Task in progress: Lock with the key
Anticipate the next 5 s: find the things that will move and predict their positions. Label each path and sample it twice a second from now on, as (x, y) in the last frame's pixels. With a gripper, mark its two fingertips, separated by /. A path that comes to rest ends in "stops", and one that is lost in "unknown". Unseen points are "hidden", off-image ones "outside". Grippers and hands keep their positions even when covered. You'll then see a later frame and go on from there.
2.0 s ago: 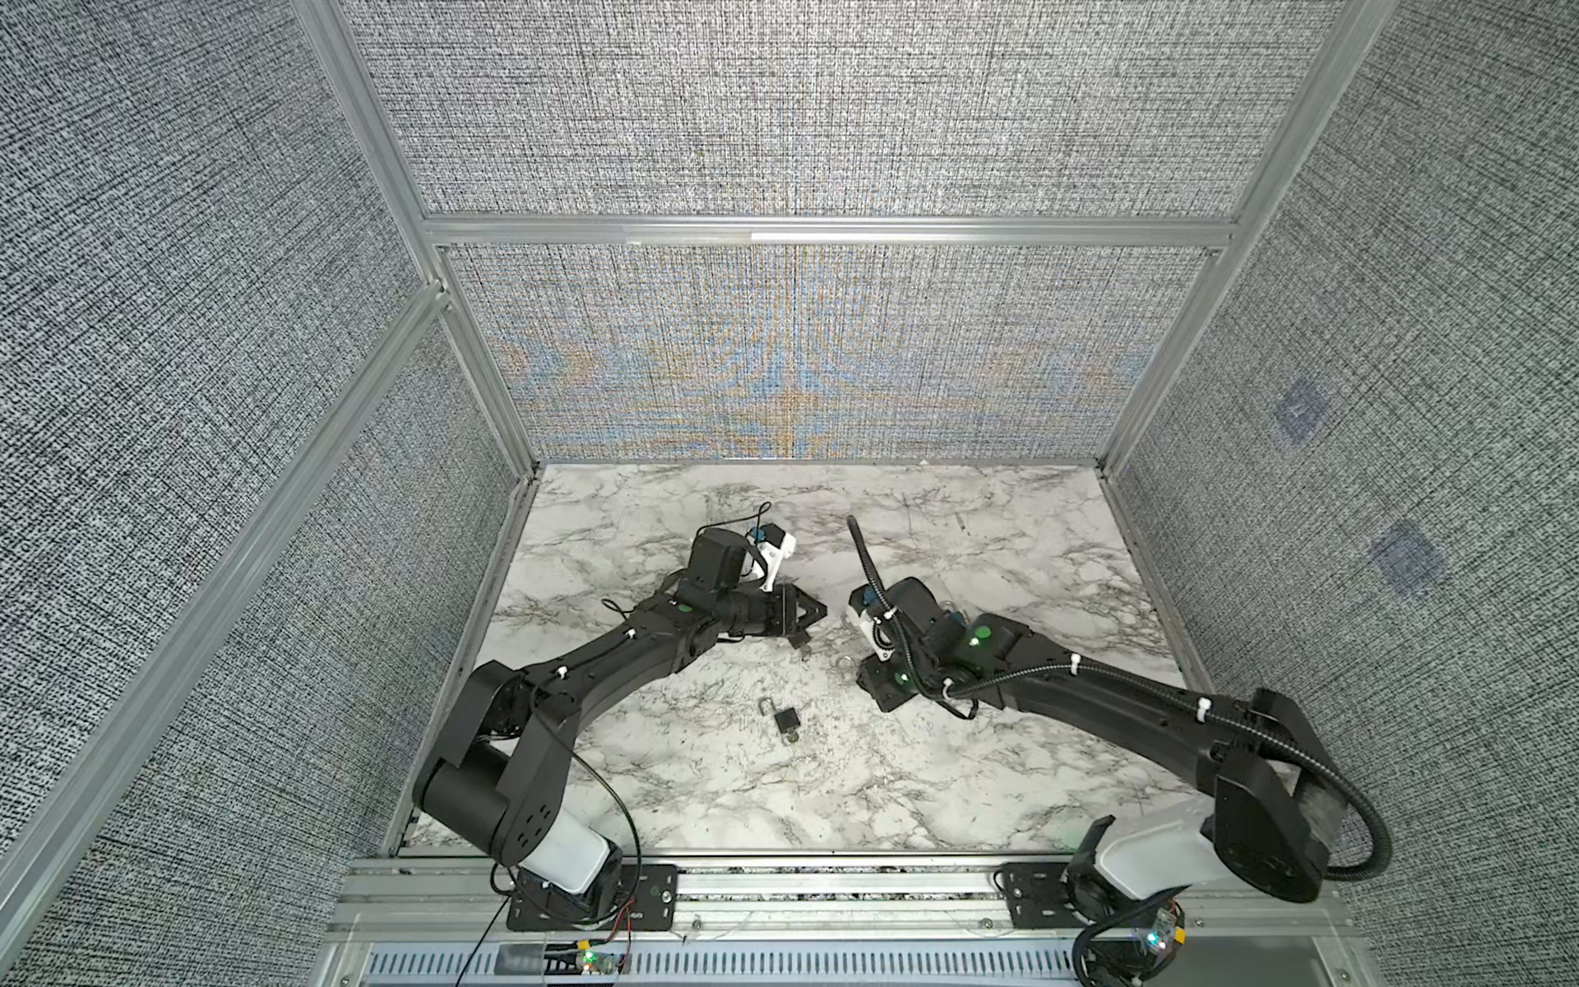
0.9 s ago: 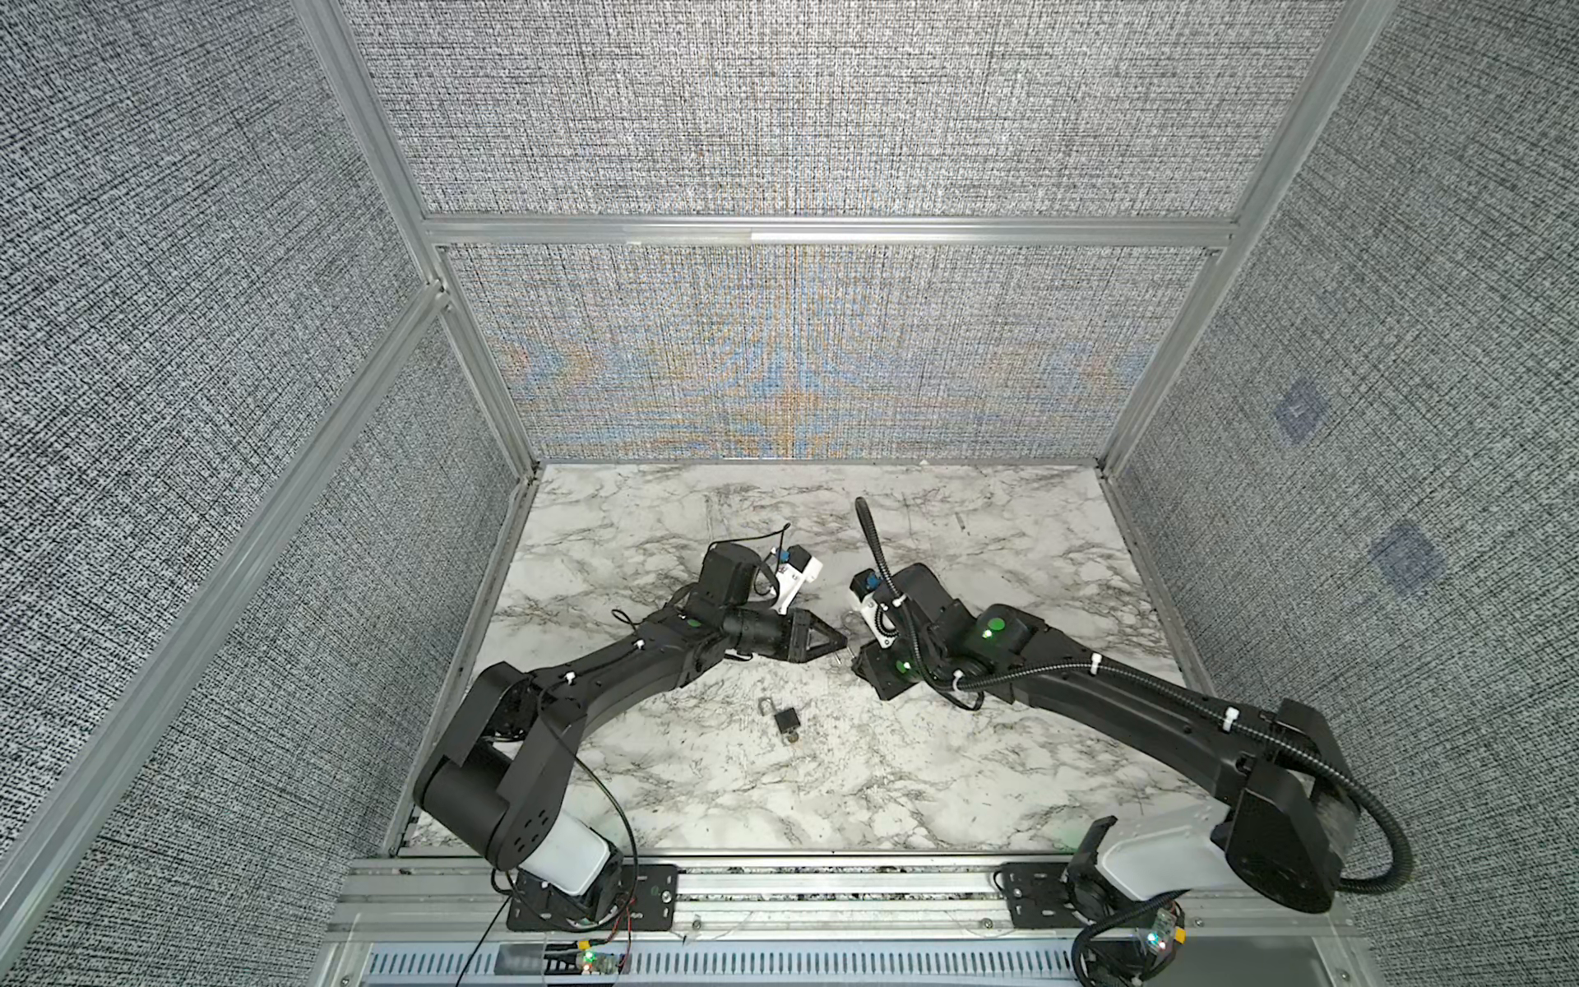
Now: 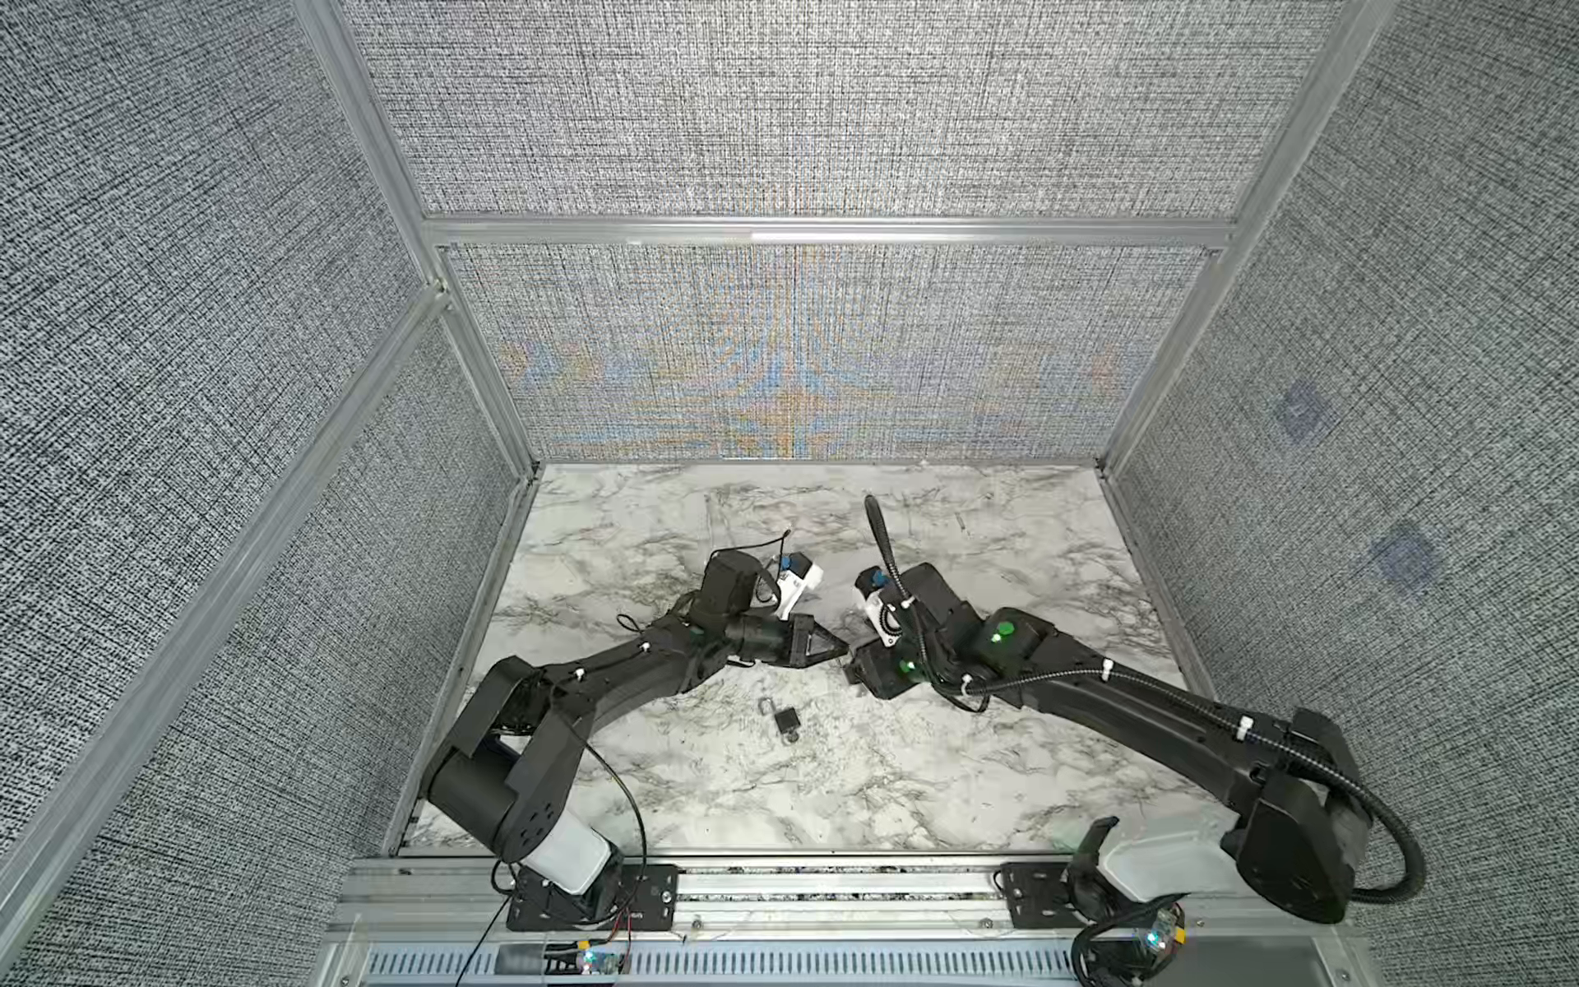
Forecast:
black padlock: (854, 671) (862, 646) (874, 618) (883, 595) (883, 595) (882, 595) (876, 599) (866, 609) stops
robot's left gripper: (846, 649)/(846, 649) (855, 597)/(855, 597) (869, 579)/(870, 579) (871, 577)/(871, 577) (871, 577)/(872, 577) (872, 577)/(872, 577) (866, 576)/(868, 575) (835, 571)/(846, 572) (838, 593)/(849, 597) (840, 580)/(851, 583) (841, 596)/(852, 600)
robot's right gripper: (854, 667)/(879, 655) (892, 652)/(917, 645) (900, 621)/(921, 615) (889, 608)/(904, 603) (885, 604)/(896, 600) (884, 600)/(891, 597) (882, 603)/(884, 602) (876, 619)/(876, 619) stops

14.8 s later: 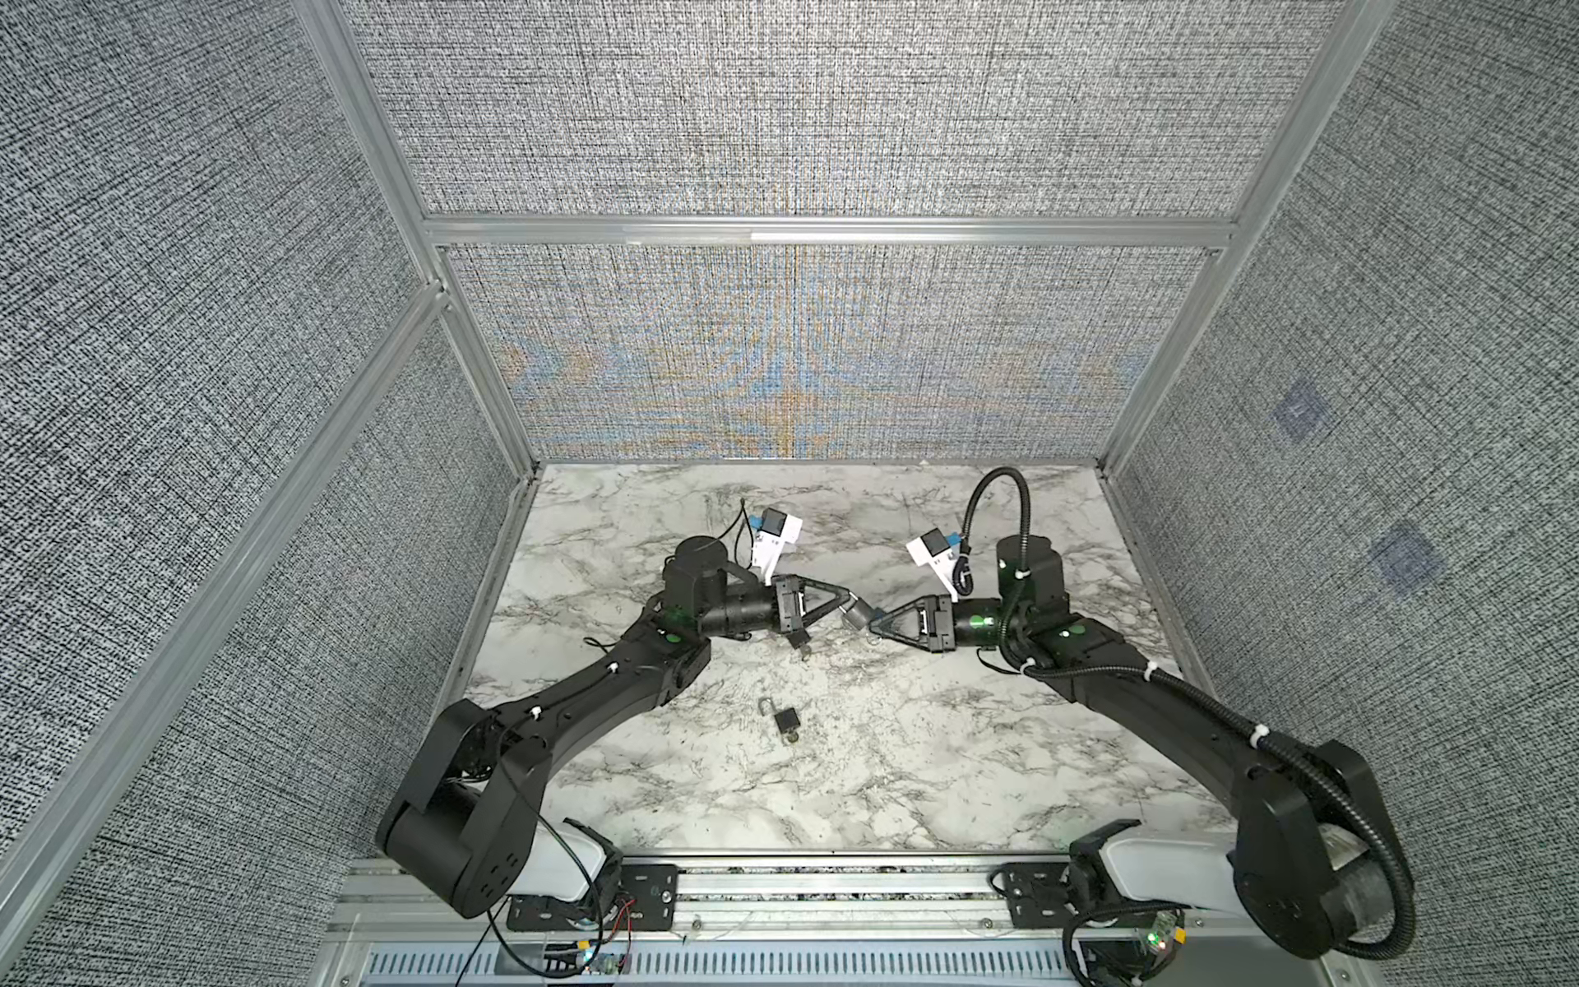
black padlock: (856, 607) (856, 609) (856, 609) (870, 625) (891, 643) (940, 673) (964, 679) stops
small silver key: (873, 627) (873, 629) (873, 629) (909, 616) (944, 608) (976, 626) stops
robot's left gripper: (847, 595)/(848, 595) (847, 595)/(848, 595) (843, 591)/(843, 591) (839, 588)/(840, 588) (884, 633)/(884, 633) (945, 662)/(946, 663) (966, 663)/(967, 663) (972, 670)/(973, 671) (963, 670)/(973, 673) (952, 647)/(967, 650) (941, 632)/(957, 635)
robot's right gripper: (870, 626)/(870, 626) (872, 630)/(872, 630) (879, 634)/(879, 634) (897, 629)/(897, 629) (956, 603)/(956, 603) (986, 630)/(987, 630) stops

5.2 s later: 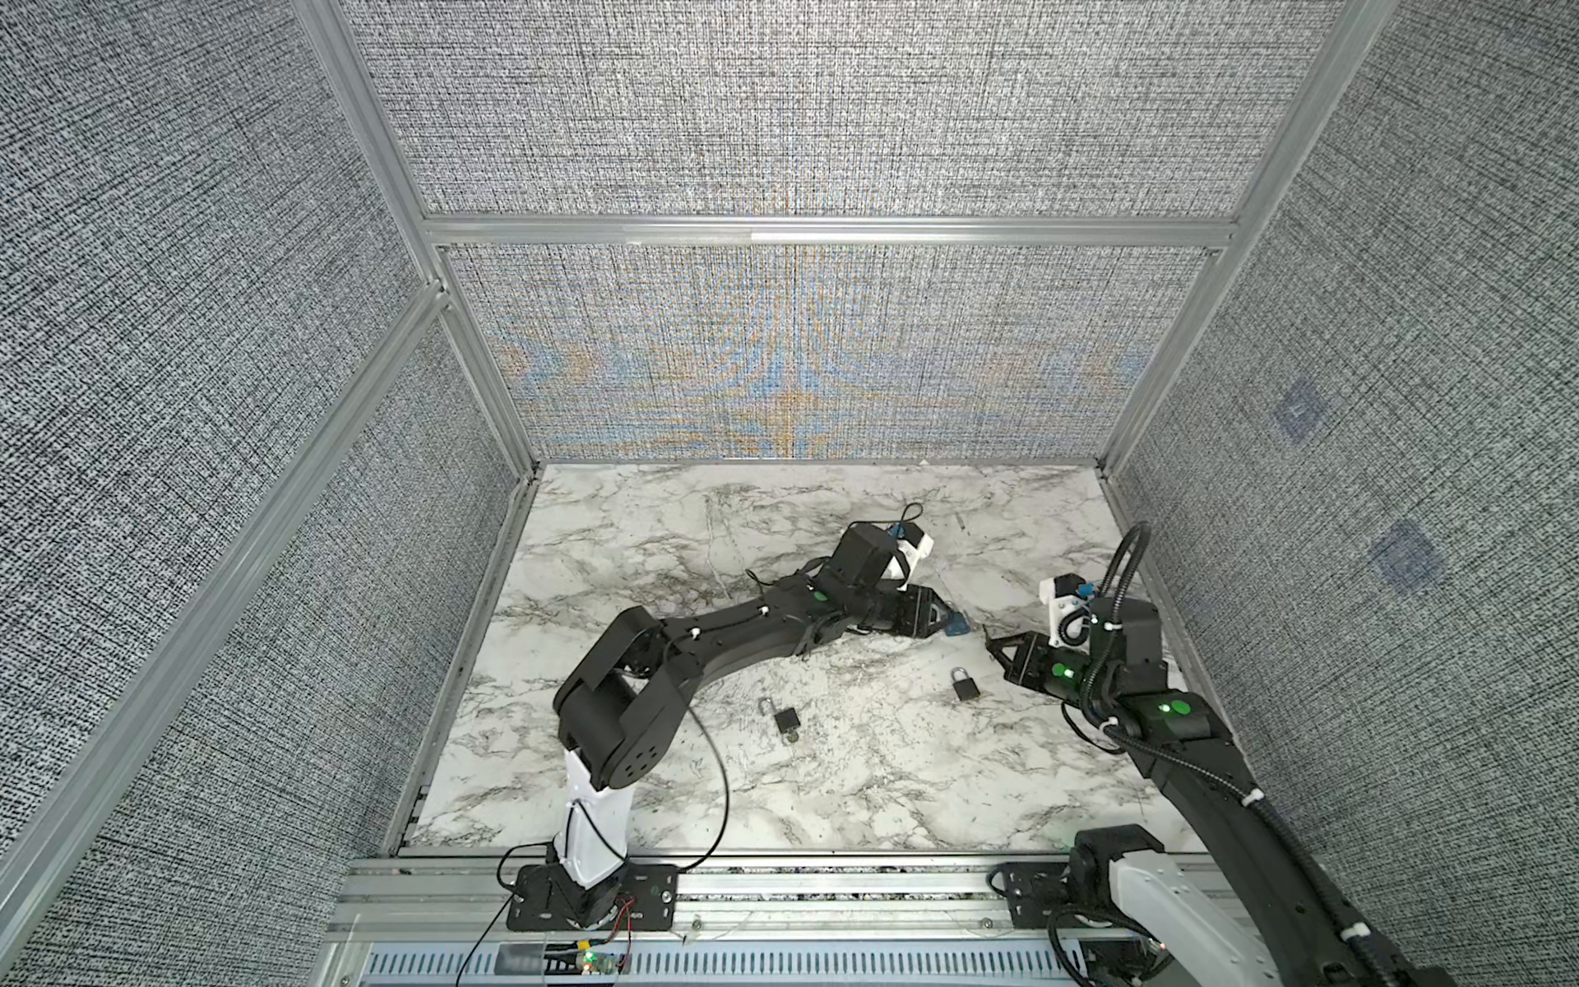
small silver key: (984, 637) (983, 663) (981, 675) (978, 673) (978, 670) (981, 668) (984, 675) (986, 681) stops
robot's left gripper: (939, 614)/(955, 617) (944, 545)/(962, 545) (939, 532)/(957, 531) (913, 538)/(930, 536) (912, 546)/(927, 543) (882, 558)/(897, 554) stops
robot's right gripper: (990, 645)/(991, 645) (982, 677)/(983, 678) (984, 682)/(984, 683) (979, 675)/(980, 675) (979, 673)/(991, 677) (985, 668)/(1000, 674) (996, 672)/(1012, 678) (986, 667)/(999, 672) stops

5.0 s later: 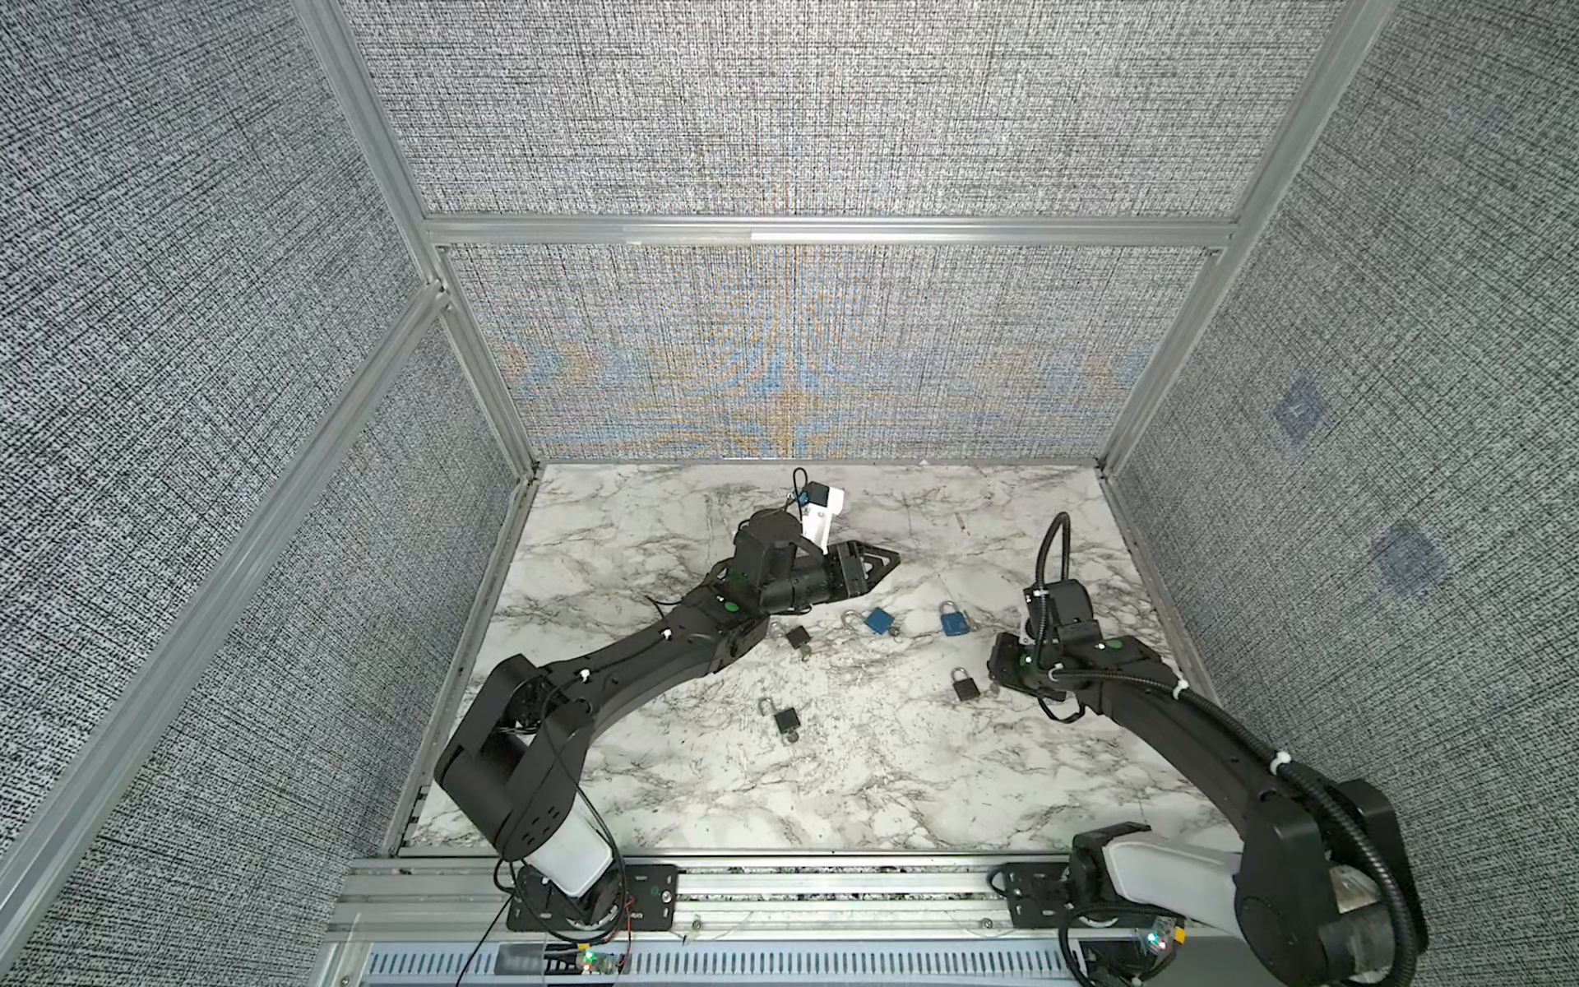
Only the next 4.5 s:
blue padlock: (876, 619) (876, 619) (876, 619) (868, 618) (861, 617) (859, 617) (860, 619) (862, 629) (847, 637) (840, 637)
robot's left gripper: (883, 562)/(898, 559) (858, 591)/(872, 588) (817, 605)/(829, 600) (807, 604)/(820, 599) (804, 608)/(816, 602) (802, 610)/(815, 605) (800, 608)/(813, 603) (798, 613)/(811, 608) (811, 618)/(824, 613) (818, 621)/(825, 618)
robot's right gripper: (990, 665)/(1003, 670) (926, 641)/(943, 641) (878, 607)/(900, 603) (868, 616)/(890, 610) (861, 628)/(883, 620) (864, 626)/(885, 617) (865, 624)/(880, 617) (863, 636)/(879, 629) (847, 642)/(862, 635) (839, 639)/(855, 633)

